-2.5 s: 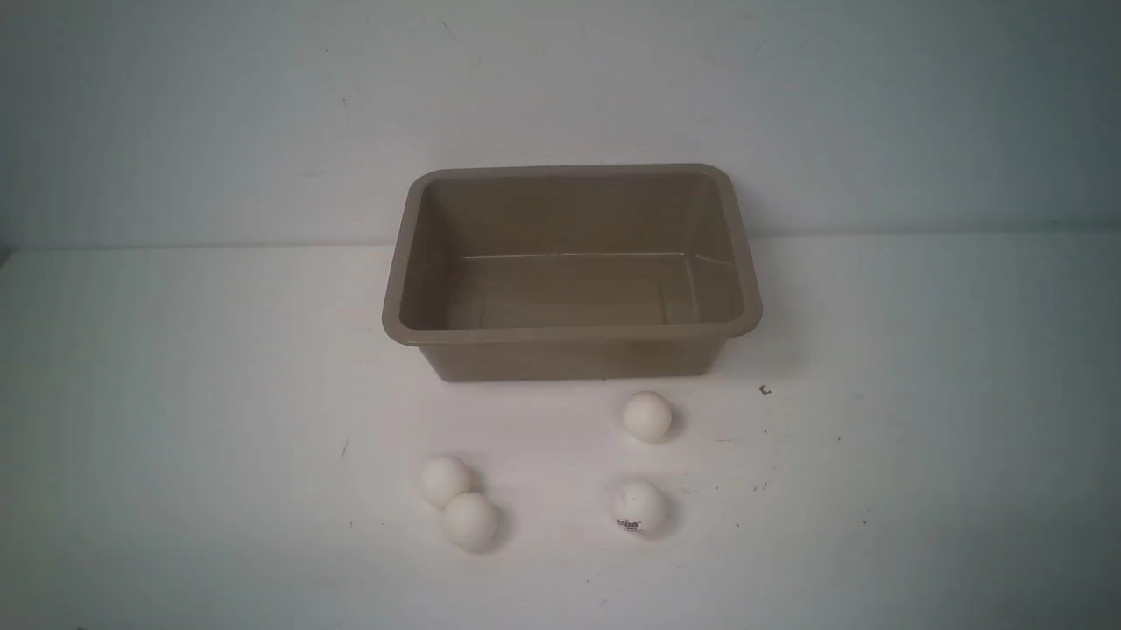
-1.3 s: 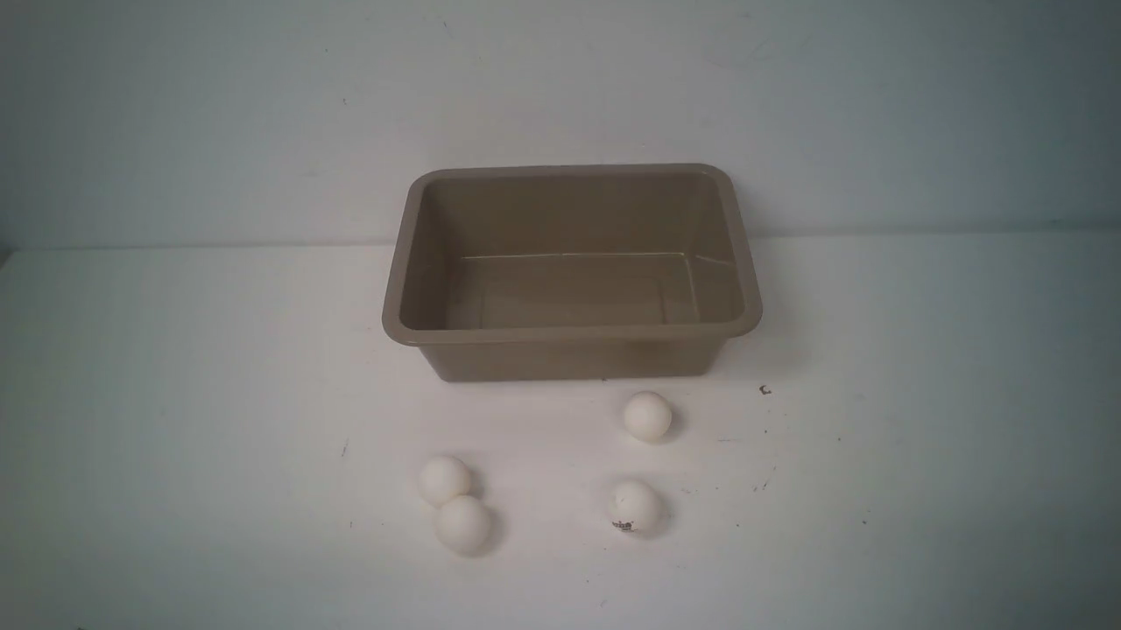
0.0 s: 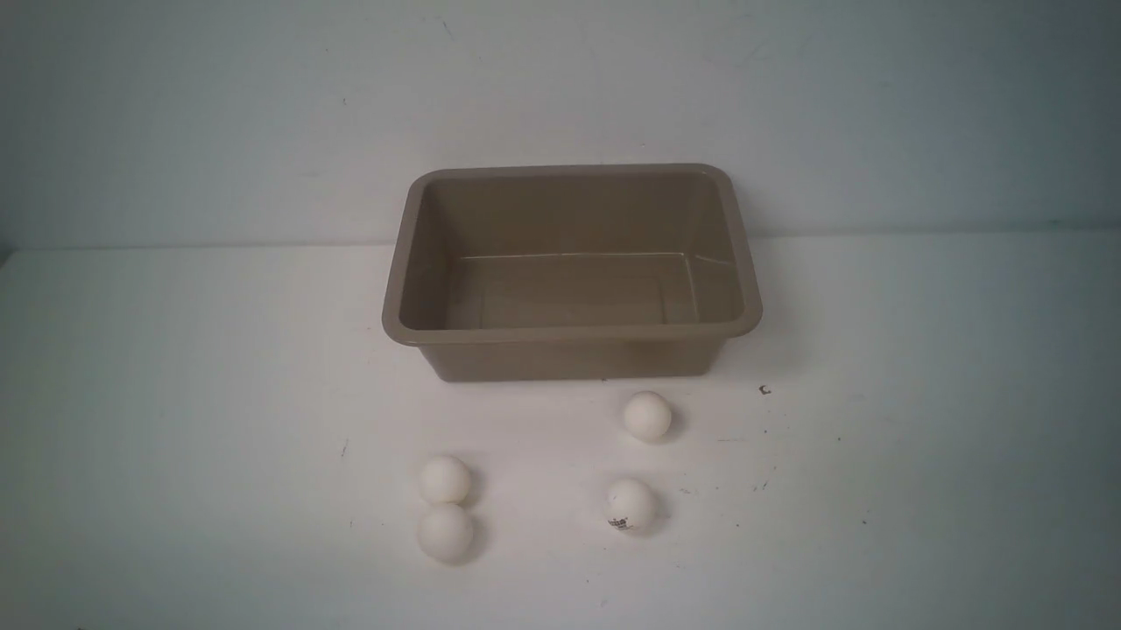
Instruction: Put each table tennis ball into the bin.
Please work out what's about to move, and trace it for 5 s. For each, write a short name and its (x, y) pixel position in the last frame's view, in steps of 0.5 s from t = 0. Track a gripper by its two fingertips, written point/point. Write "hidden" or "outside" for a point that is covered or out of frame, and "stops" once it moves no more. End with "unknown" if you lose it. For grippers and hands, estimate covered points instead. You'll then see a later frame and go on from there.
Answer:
white table tennis ball: (445, 532) (441, 531) (438, 530) (431, 530) (417, 529) (404, 526) (394, 525) (384, 523) (366, 513) (348, 498) (335, 487)
white table tennis ball: (445, 481) (445, 481) (445, 481) (445, 481) (445, 481) (445, 481) (445, 481) (443, 481) (434, 480) (426, 484) (417, 495)
robot's left gripper: outside outside outside/(66, 574) (2, 576)/(57, 550) (8, 574)/(53, 543) (19, 574)/(52, 537) (20, 577)/(69, 544) (26, 570)/(92, 549) (12, 504)/(117, 536) (30, 390)/(113, 458) (202, 376)/(253, 423)

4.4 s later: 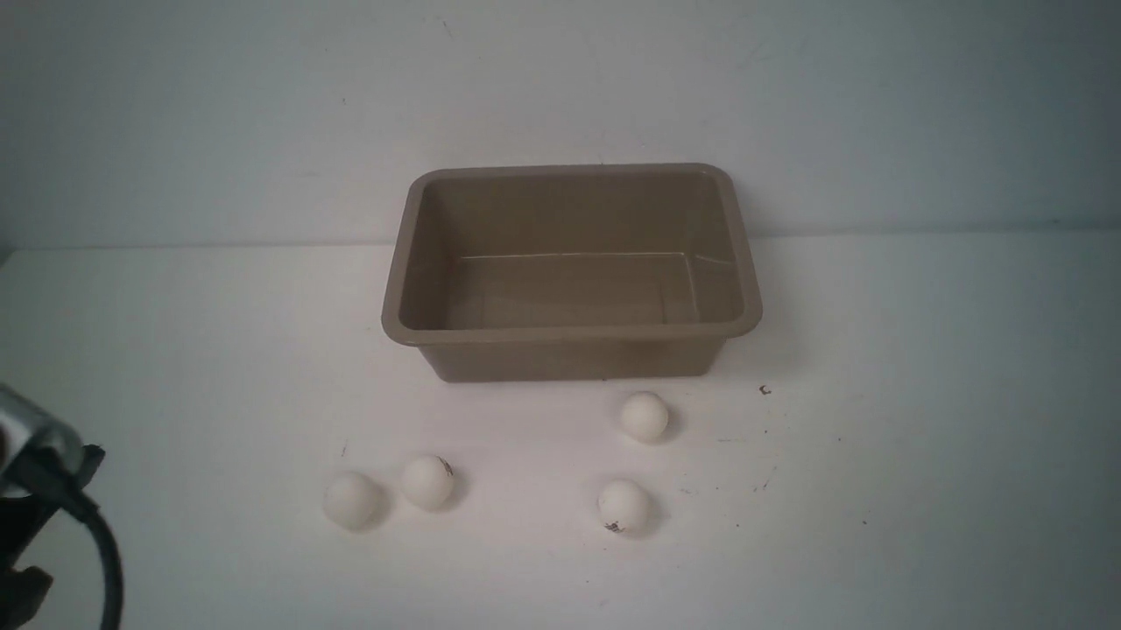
white table tennis ball: (350, 500) (338, 489) (334, 487) (336, 490) (334, 491) (334, 490) (333, 488) (347, 414) (382, 234) (491, 257) (555, 305)
white table tennis ball: (427, 481) (419, 493) (410, 499) stops
robot's left gripper: outside/(78, 461) (182, 369)/(238, 417) (264, 426)/(307, 462) (290, 430)/(333, 460) (301, 443)/(344, 470) (294, 479)/(336, 506) (307, 487)/(350, 509) (315, 484)/(345, 499) (355, 244)/(386, 259) (496, 236)/(519, 261) (364, 225)/(400, 255)

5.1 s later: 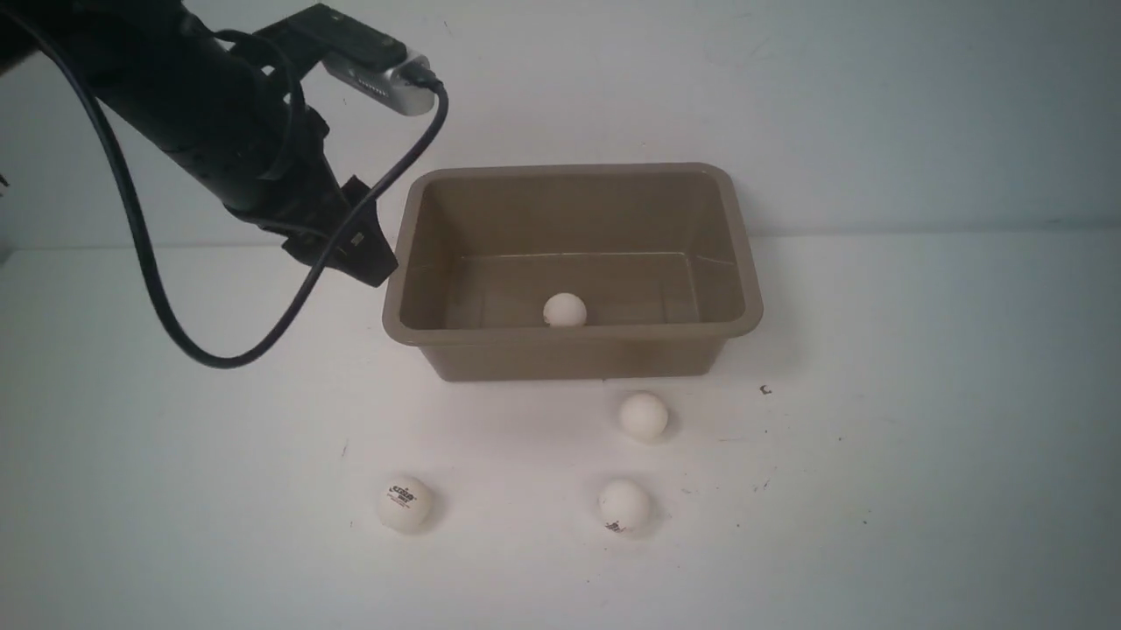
white table tennis ball: (564, 313) (591, 298) (615, 285) (625, 281) (629, 280) stops
white table tennis ball: (405, 504) (407, 505) (408, 506) (407, 504) (407, 465) (409, 399) (446, 296) (494, 265) (535, 270) (572, 264) (610, 258)
robot's left gripper: (342, 242)/(381, 270) (317, 404)/(357, 429) (407, 475)/(446, 508) (387, 476)/(433, 516) (387, 492)/(430, 532) (397, 473)/(427, 500) (426, 204)/(460, 238) (497, 227)/(537, 267) (396, 163)/(443, 208) (343, 356)/(386, 397) (308, 297)/(358, 347)
robot's right gripper: outside outside outside outside outside outside outside outside outside (1075, 605)/outside (1020, 420)/(1063, 365)

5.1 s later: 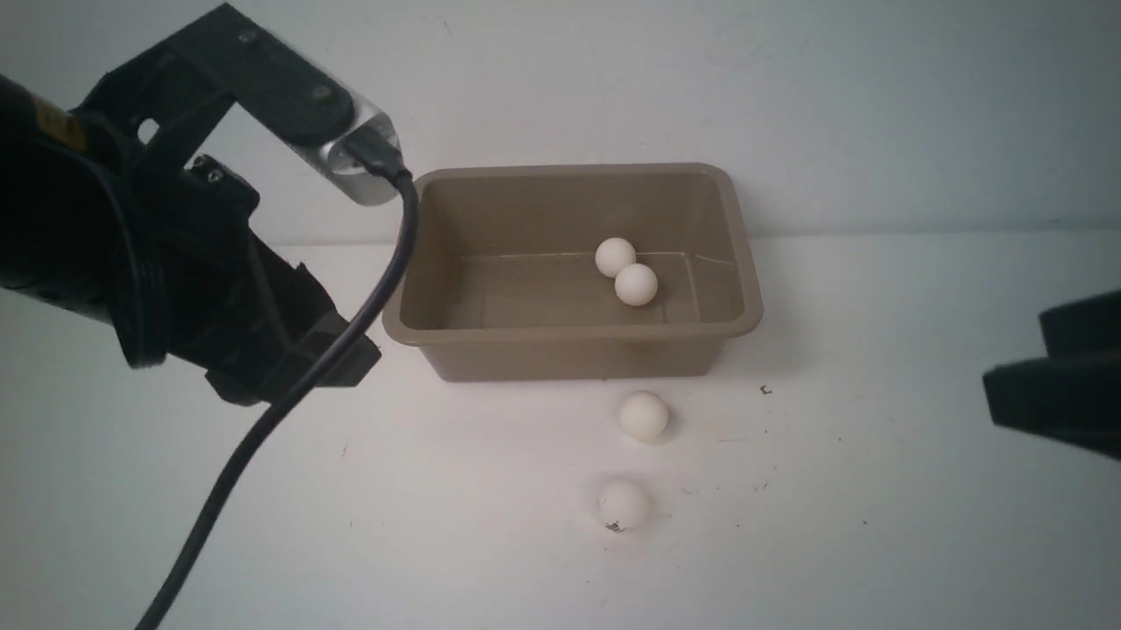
white table tennis ball: (624, 506) (624, 506) (624, 506) (624, 506) (622, 505) (619, 503) (616, 498) (611, 419) (606, 313) (627, 249) (577, 286)
robot's left gripper: (308, 309)/(357, 359) (386, 352)/(430, 396) (368, 345)/(408, 393) (360, 344)/(401, 391) (360, 344)/(401, 391) (360, 340)/(402, 387) (360, 332)/(402, 380) stops
robot's right gripper: (1007, 393)/(1049, 343) (813, 464)/(845, 421) (683, 470)/(722, 430) (605, 503)/(642, 463) (613, 509)/(648, 469) (607, 511)/(643, 473) (586, 512)/(622, 475) (579, 513)/(604, 489) (606, 344)/(631, 309) (638, 222)/(666, 199) (601, 209)/(646, 173)

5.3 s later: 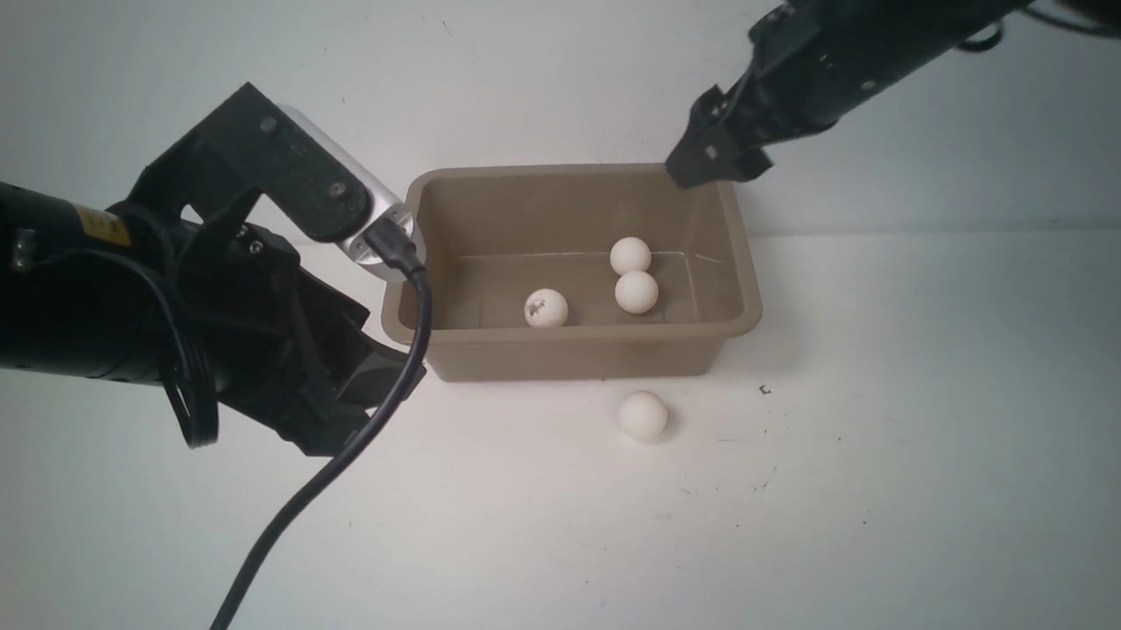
white table tennis ball: (545, 310) (531, 301) (517, 292) (524, 308) (532, 320) (554, 323) (572, 320) (580, 316) stops
white table tennis ball: (643, 416) (643, 416) (643, 416) (643, 416) hidden hidden hidden hidden (634, 413) (620, 356) (631, 233)
robot's right gripper: (682, 172)/(732, 132) (723, 176)/(777, 137) (703, 404)/(750, 375) (657, 379)/(710, 360) (599, 427)/(651, 392) (612, 411)/(664, 372) (613, 414)/(665, 376) (619, 439)/(670, 401) (633, 430)/(662, 409) (611, 384)/(638, 355) (621, 254)/(647, 221)

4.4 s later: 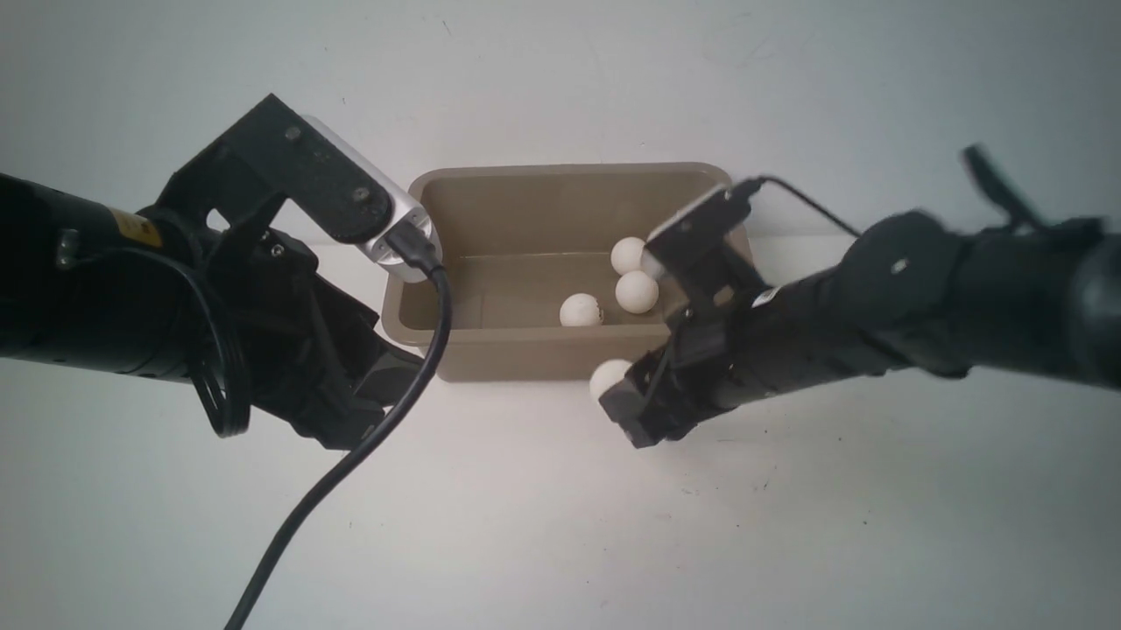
white table tennis ball: (636, 290) (636, 290) (636, 290) (646, 283) (645, 283) (630, 292) (615, 289) (607, 281) stops
white table tennis ball: (580, 315) (580, 315) (580, 315) (531, 313) (491, 307) (471, 301) stops
white table tennis ball: (615, 385) (639, 240) (599, 208) hidden hidden hidden hidden hidden hidden hidden hidden
robot's left gripper: (375, 335)/(417, 379) (376, 335)/(418, 379) (380, 335)/(422, 378) (383, 335)/(425, 377) (395, 292)/(440, 333) (421, 295)/(465, 334) (423, 308)/(466, 349) (433, 304)/(476, 345) (430, 285)/(474, 324) stops
robot's right gripper: (612, 403)/(639, 378) (631, 261)/(660, 227) (589, 228)/(616, 196) (620, 12)/outside outside outside outside (1119, 17)/outside (1080, 243)/outside (957, 397)/(1035, 368) (1080, 289)/outside

